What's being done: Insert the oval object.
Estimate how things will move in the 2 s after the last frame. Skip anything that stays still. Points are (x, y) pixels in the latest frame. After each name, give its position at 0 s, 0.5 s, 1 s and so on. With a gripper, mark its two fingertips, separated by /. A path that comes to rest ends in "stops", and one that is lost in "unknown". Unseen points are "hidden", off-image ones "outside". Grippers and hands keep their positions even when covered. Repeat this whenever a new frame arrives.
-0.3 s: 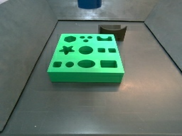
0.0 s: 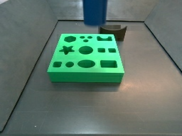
blue oval peg: (95, 9) (97, 27) (94, 42) (86, 50) (85, 51)
robot gripper: outside outside (82, 42)/(105, 43) (75, 50)/(97, 50) (73, 51)/(96, 51)

